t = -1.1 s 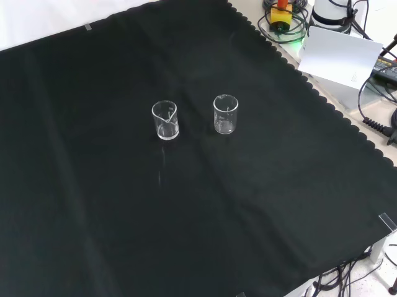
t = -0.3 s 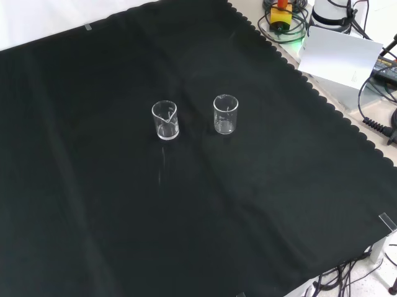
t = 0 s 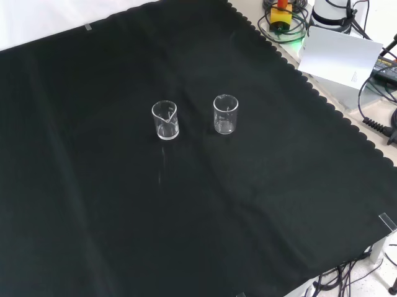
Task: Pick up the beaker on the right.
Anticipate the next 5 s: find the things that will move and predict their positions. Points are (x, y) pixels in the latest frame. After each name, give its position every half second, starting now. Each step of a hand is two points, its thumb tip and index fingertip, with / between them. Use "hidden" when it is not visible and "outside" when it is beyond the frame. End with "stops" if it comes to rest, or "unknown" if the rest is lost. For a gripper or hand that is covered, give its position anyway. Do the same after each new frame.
white robot hand: outside outside outside outside (181, 80)/(136, 76) (173, 87)/(130, 85) (178, 92)/(136, 95) (182, 101)/(139, 104) (182, 107)/(138, 111) (182, 113)/(138, 118) (182, 116)/(137, 121)

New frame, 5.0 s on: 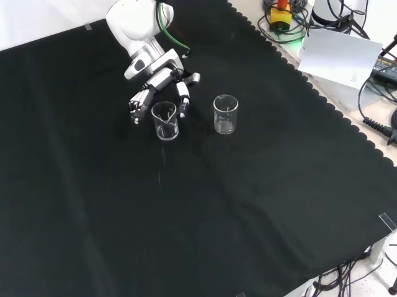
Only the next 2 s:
white robot hand: (182, 116)/(137, 121) (182, 118)/(141, 125) (183, 120)/(141, 128) (181, 122)/(142, 130) (185, 122)/(152, 129)

